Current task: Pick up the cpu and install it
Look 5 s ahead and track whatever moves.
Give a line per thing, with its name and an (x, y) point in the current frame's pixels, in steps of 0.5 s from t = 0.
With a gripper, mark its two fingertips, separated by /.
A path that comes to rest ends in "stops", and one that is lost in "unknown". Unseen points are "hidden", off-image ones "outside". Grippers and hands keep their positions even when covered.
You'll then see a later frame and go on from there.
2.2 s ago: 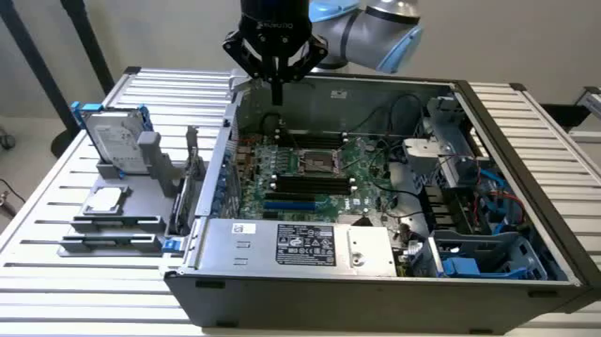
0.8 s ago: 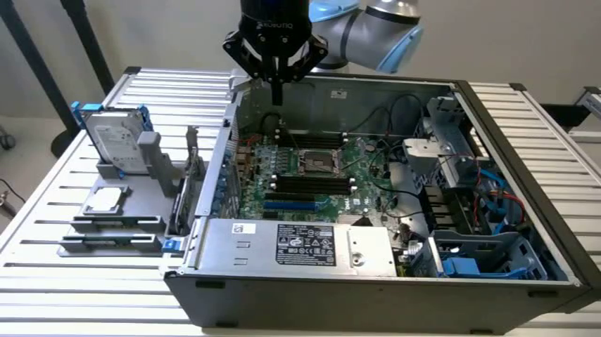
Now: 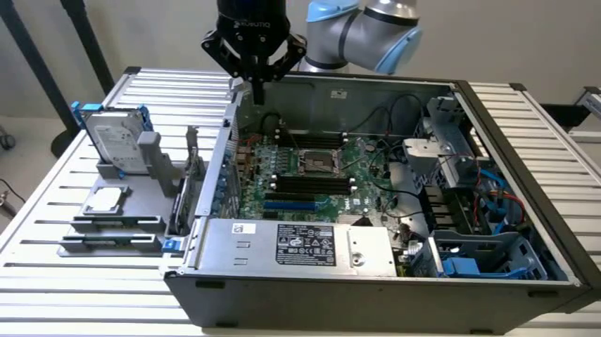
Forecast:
gripper: (258, 102)/(258, 102) (242, 101)/(242, 101) (226, 101)/(226, 101) (210, 102)/(210, 102) (194, 102)/(194, 102) (178, 102)/(177, 102) (161, 104)/(161, 104) (146, 106)/(145, 106) (130, 108)/(130, 108) (115, 111)/(115, 111) (100, 114)/(100, 114)

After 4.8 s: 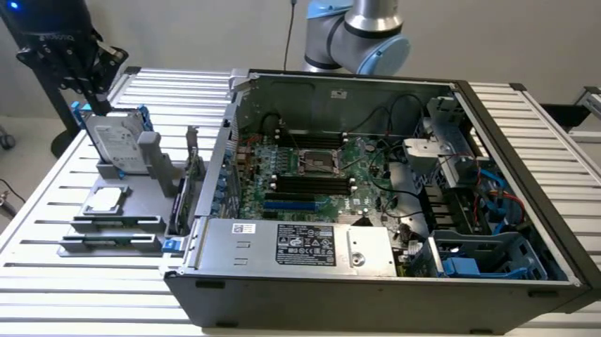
gripper: (106, 113)/(106, 113) (92, 116)/(92, 116) (79, 119)/(79, 119) (72, 120)/(72, 120) (72, 120)/(71, 120) (72, 120)/(71, 120) (72, 120)/(71, 120) (75, 120)/(68, 120) (81, 120)/(61, 119) (88, 120)/(55, 118) (91, 126)/(54, 124)

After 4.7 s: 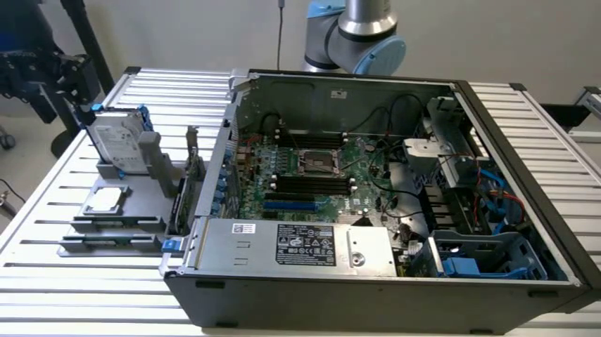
gripper: (90, 122)/(53, 120) (91, 129)/(54, 127) (91, 136)/(54, 134) (94, 140)/(57, 140) (98, 144)/(60, 145) (101, 148)/(64, 149) (103, 152)/(67, 153) (106, 156)/(69, 157) (108, 160)/(72, 161) (110, 164)/(75, 165) (112, 170)/(76, 171)

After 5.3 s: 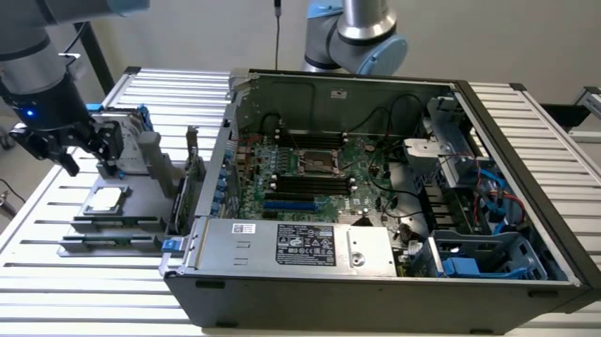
gripper: (113, 173)/(77, 173) (114, 177)/(79, 178) (117, 182)/(82, 182) (119, 185)/(84, 185) (119, 188)/(86, 189) (121, 191)/(87, 192) (122, 195)/(90, 195) (124, 197)/(91, 198) stops

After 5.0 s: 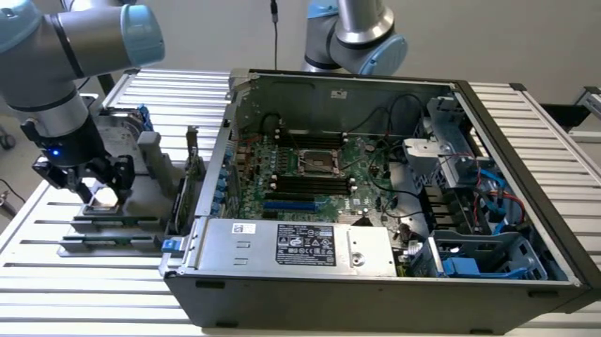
square silver CPU: (105, 198) (105, 198) (105, 198) (105, 198) (105, 198) (105, 198) (104, 196) (101, 192) (97, 186) (92, 178) (88, 170)
gripper: (123, 200)/(91, 200) (123, 200)/(91, 201) (123, 200)/(91, 201) (121, 201)/(94, 201) (121, 201)/(94, 201) (121, 200)/(94, 200) (119, 198)/(93, 199) (117, 195)/(90, 195) (114, 189)/(86, 189) (109, 180)/(80, 180) (105, 171)/(75, 171)

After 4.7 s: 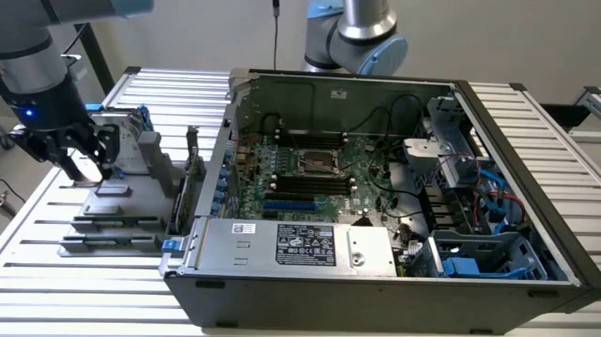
square silver CPU: (90, 175) (87, 166) (87, 156) (91, 145) (98, 134) (107, 123) (116, 112) (131, 105) (146, 101) (164, 99) (182, 99)
gripper: (107, 177)/(78, 177) (104, 168)/(74, 168) (103, 158)/(72, 158) (109, 148)/(76, 147) (118, 137)/(84, 136) (127, 125)/(92, 124) (138, 114)/(102, 113) (151, 107)/(115, 106) (167, 103)/(130, 101) (184, 102)/(147, 100) (201, 102)/(165, 100)

